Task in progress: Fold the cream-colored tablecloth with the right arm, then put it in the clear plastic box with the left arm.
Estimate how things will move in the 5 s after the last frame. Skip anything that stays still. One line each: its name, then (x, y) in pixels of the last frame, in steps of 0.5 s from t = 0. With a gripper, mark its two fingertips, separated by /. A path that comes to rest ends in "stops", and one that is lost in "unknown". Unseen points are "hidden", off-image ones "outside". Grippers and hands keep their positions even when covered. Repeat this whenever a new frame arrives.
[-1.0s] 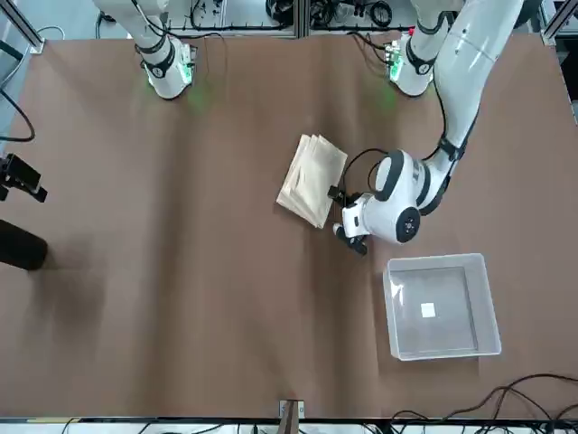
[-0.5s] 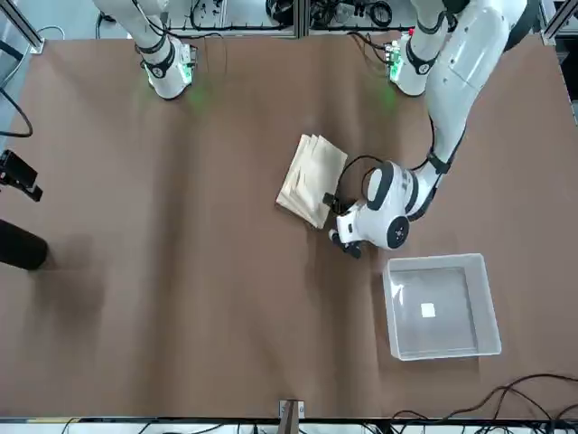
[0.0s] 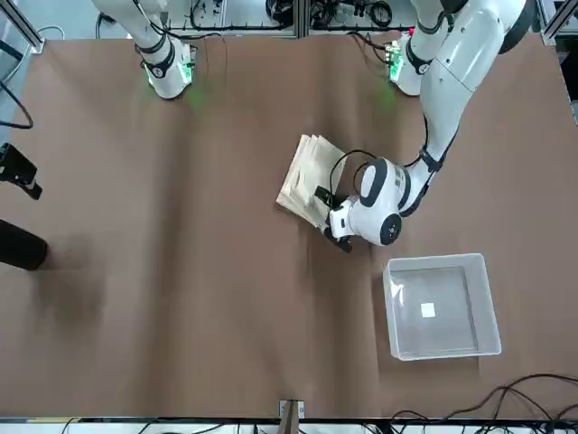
cream-colored tablecloth: (312, 180) (312, 180) (312, 180) (306, 176) (304, 175) (321, 175) (357, 184) (404, 201) (439, 226) (441, 251) (455, 279)
right gripper: (318, 196)/(323, 227) (318, 196)/(323, 226) (317, 196)/(322, 225) (317, 197)/(319, 217) (317, 196)/(319, 210) (331, 192)/(332, 203) (366, 195)/(366, 205) (413, 204)/(412, 214) (448, 224)/(446, 233) (445, 251)/(448, 259) (451, 276)/(454, 282)

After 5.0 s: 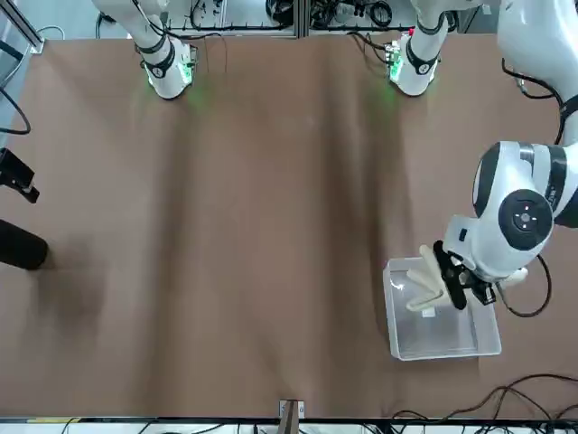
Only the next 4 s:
cream-colored tablecloth: (455, 279) (452, 278) (447, 276) (438, 284) (438, 299) (437, 313) stops
right gripper: (451, 276)/(454, 282) (448, 279)/(453, 285) (443, 280)/(448, 285) (437, 287)/(446, 293) (445, 296)/(461, 307) (453, 306)/(477, 321) (467, 246)/(470, 258) (468, 184)/(469, 197) (473, 166)/(473, 177)

